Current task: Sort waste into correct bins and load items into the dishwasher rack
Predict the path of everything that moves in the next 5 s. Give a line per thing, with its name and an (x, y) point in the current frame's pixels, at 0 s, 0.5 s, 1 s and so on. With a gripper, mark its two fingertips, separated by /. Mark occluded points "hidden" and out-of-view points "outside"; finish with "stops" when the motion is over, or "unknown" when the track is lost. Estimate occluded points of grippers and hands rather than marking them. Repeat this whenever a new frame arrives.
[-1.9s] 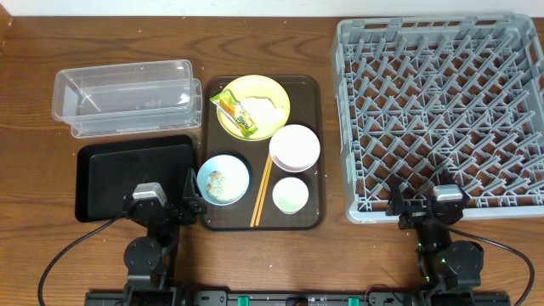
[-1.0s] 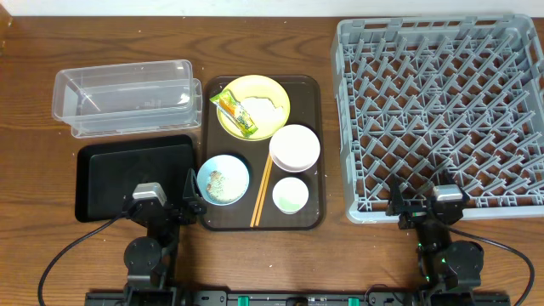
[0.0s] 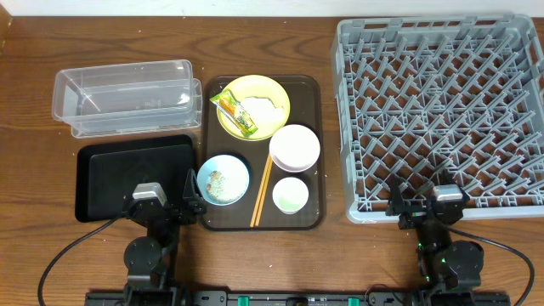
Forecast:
green snack wrapper: (234, 113) (234, 113) (234, 113) (234, 113) (234, 113) (234, 113) (234, 113) (234, 113) (234, 115) (238, 113) (238, 101)
robot's left gripper: (150, 176)/(192, 172) (150, 178)/(192, 173) (145, 180)/(189, 171) (161, 169)/(204, 161) (174, 117)/(215, 111) (217, 106)/(250, 97) (232, 123)/(258, 110) (231, 128)/(254, 113) (232, 122)/(246, 113) (235, 126)/(244, 120) (237, 110)/(237, 109)
robot's right gripper: (393, 176)/(441, 171) (395, 175)/(442, 172) (401, 168)/(449, 168) (398, 156)/(445, 157) stops

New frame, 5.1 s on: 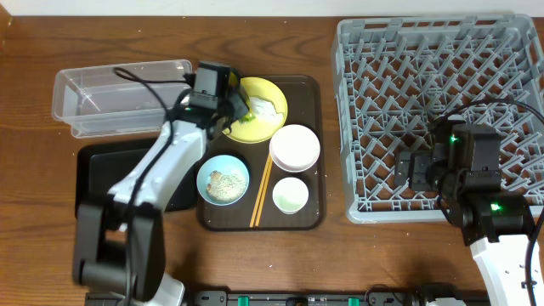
green snack wrapper: (238, 99) (162, 75) (163, 94) (162, 103) stops
crumpled white napkin: (263, 110) (263, 110) (263, 110) (263, 110) (263, 110) (263, 111) (214, 75) (180, 100) hidden (163, 105) (163, 105)
robot's left gripper: (233, 101)/(234, 101) (161, 81)/(162, 80) (144, 88)/(155, 73) (223, 93)/(245, 82) (243, 109)/(265, 101) (256, 109)/(257, 108) (198, 69)/(199, 69) (143, 86)/(158, 73) (195, 135)/(217, 126) (236, 167)/(258, 164) (248, 175)/(250, 174)

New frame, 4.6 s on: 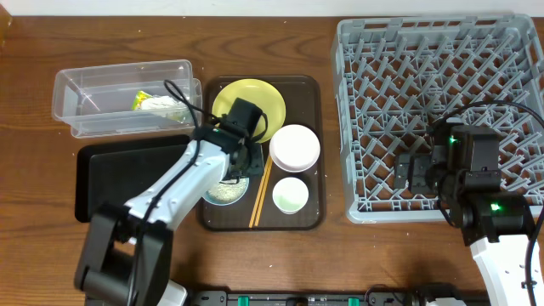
light blue bowl: (223, 179) (218, 174) (213, 169) (185, 163) (167, 157) (151, 151) (149, 149) (148, 147) (168, 150) (202, 154) (229, 170)
leftover rice: (224, 185) (219, 180) (214, 174) (182, 172) (163, 177) (153, 182) stops
robot's left gripper: (240, 169)/(258, 167) (248, 174)/(249, 174) (238, 162)/(239, 162) (194, 144)/(194, 144) (164, 144)/(163, 143) (140, 139)/(140, 139) (139, 138)/(139, 138) (138, 137)/(138, 136) (138, 137)/(138, 136) (191, 139)/(191, 139) (252, 176)/(255, 177)

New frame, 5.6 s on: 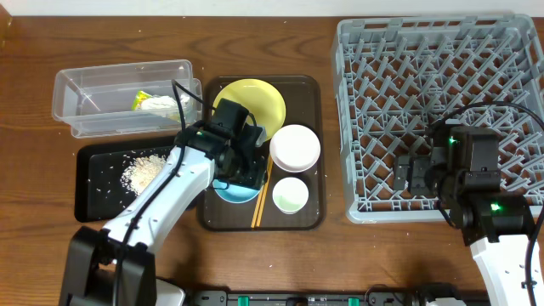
pale green cup: (290, 196) (290, 196) (291, 201) (283, 145) (287, 112) (294, 117) (294, 117) (294, 119) (304, 111) (349, 90) (397, 71)
robot's left gripper: (250, 174)/(269, 179) (272, 184)/(291, 192) (280, 194)/(281, 195) (267, 139)/(268, 139) (274, 117)/(274, 117) (280, 122)/(280, 121) (280, 122)/(281, 122) (280, 123)/(281, 121) (254, 119)/(257, 113) (218, 132)/(230, 127) (189, 141)/(209, 134)
robot's right gripper: (394, 161)/(441, 162) (394, 161)/(441, 162) (394, 162)/(441, 163) (390, 135)/(436, 134) (329, 154)/(350, 134) (303, 141)/(311, 110) (294, 137)/(300, 113) (295, 132)/(300, 114) (306, 124)/(313, 111) (339, 99)/(355, 96) (394, 86)/(420, 87)

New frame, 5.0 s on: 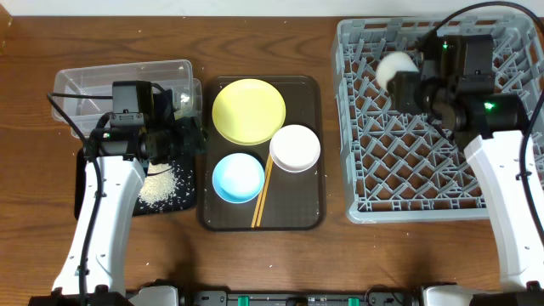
pale green cup: (397, 71) (437, 48) hidden hidden (443, 136) (433, 155) (422, 163) hidden hidden hidden hidden
pale pink bowl: (295, 148) (295, 148) (295, 148) (295, 148) (295, 148) (295, 148) (295, 148) (295, 148) (295, 148) (295, 148) (302, 127)
robot's left gripper: (189, 141)/(209, 134) (187, 141)/(208, 135) (187, 143)/(208, 136) (186, 145)/(207, 138) (186, 148)/(207, 141) (186, 149)/(207, 142) (186, 149)/(207, 142) (186, 150)/(207, 143) (173, 164)/(196, 156) (160, 169)/(184, 160) (160, 170)/(184, 160)
robot's right gripper: (394, 86)/(420, 87) (428, 55)/(457, 57) (410, 58)/(435, 59) (412, 98)/(437, 101) (434, 132)/(461, 137) (423, 157)/(448, 162) (410, 153)/(444, 160) (395, 142)/(436, 152) (344, 92)/(380, 84) (291, 120)/(317, 109) (313, 140)/(316, 139)

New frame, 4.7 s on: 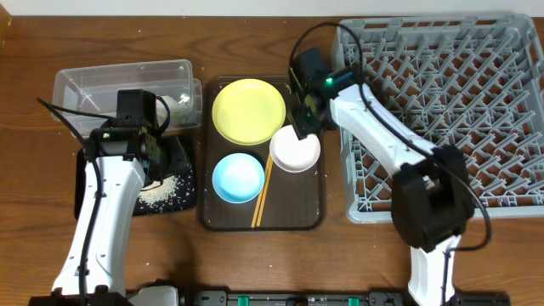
pale pink bowl: (295, 148) (306, 114) (317, 79) (377, 27) (399, 11) (392, 16) (391, 21) (391, 29) (378, 48) hidden (360, 71)
robot's left gripper: (160, 170)/(184, 160) (160, 170)/(184, 160) (160, 170)/(184, 160) (160, 170)/(184, 160) (160, 170)/(184, 160) (160, 170)/(184, 160) (160, 170)/(184, 160) (160, 170)/(184, 160) (160, 170)/(184, 160) (158, 171)/(186, 160) (124, 192)/(153, 171)
robot's right gripper: (300, 132)/(320, 125) (314, 140)/(314, 140) (337, 84)/(337, 84) (416, 18)/(416, 18) (428, 19)/(428, 19) (403, 37)/(403, 37) (408, 33)/(408, 33) (409, 39)/(409, 39) (386, 62)/(386, 62) (364, 73)/(384, 71) (278, 122)/(297, 117)

